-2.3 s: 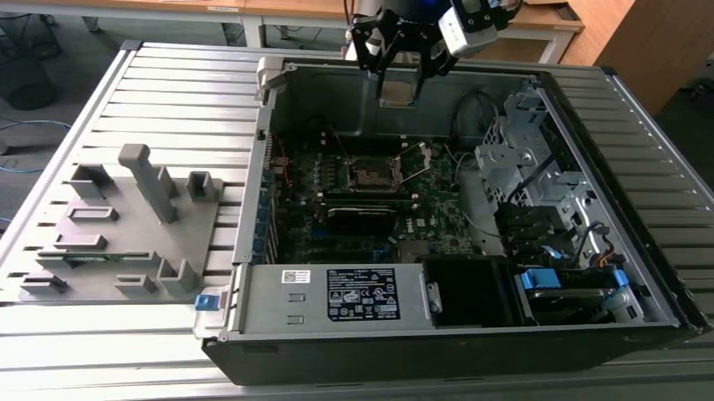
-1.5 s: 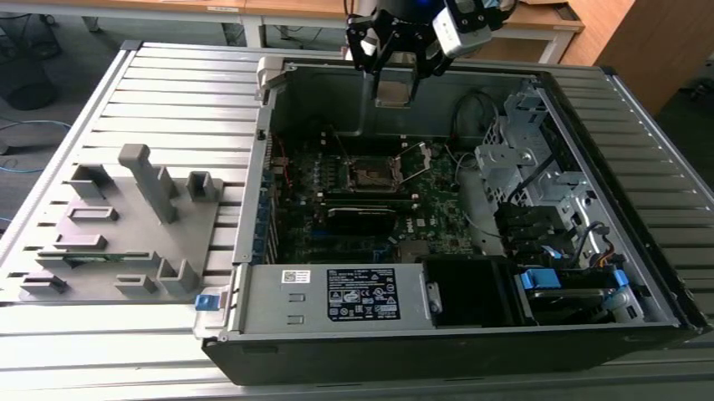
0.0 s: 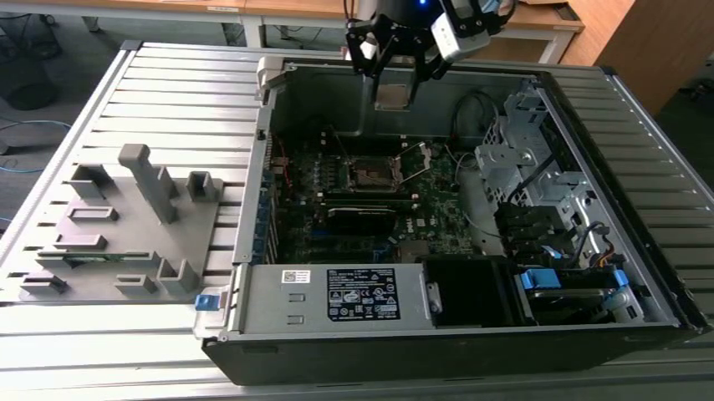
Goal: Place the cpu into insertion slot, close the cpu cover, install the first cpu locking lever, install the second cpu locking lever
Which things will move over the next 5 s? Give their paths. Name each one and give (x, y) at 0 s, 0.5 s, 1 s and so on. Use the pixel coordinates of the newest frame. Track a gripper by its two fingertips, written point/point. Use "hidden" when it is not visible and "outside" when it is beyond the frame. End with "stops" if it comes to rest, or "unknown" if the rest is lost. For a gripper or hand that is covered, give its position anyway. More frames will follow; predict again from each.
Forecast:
cpu chip: (393, 98) (392, 100) (392, 101) (392, 104) (390, 107) (390, 110) stops
gripper: (407, 102)/(376, 101) (406, 104)/(376, 103) (406, 105)/(375, 105) (406, 107)/(375, 107) (405, 110)/(375, 110) (404, 113)/(374, 113) stops

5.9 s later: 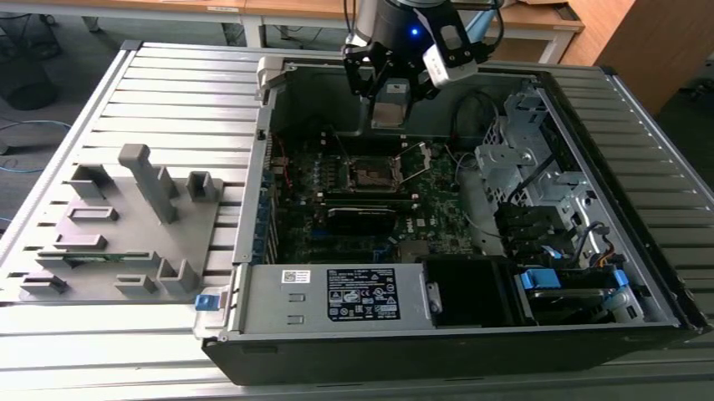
cpu chip: (388, 115) (388, 115) (388, 116) (388, 116) (387, 120) (386, 124) (384, 128) (382, 132) (380, 134) stops
gripper: (403, 119)/(373, 118) (403, 119)/(373, 119) (403, 119)/(373, 119) (403, 119)/(373, 119) (402, 122)/(373, 122) (402, 127)/(373, 127) (399, 130)/(371, 130) (397, 134)/(369, 134) (396, 136)/(368, 136) stops

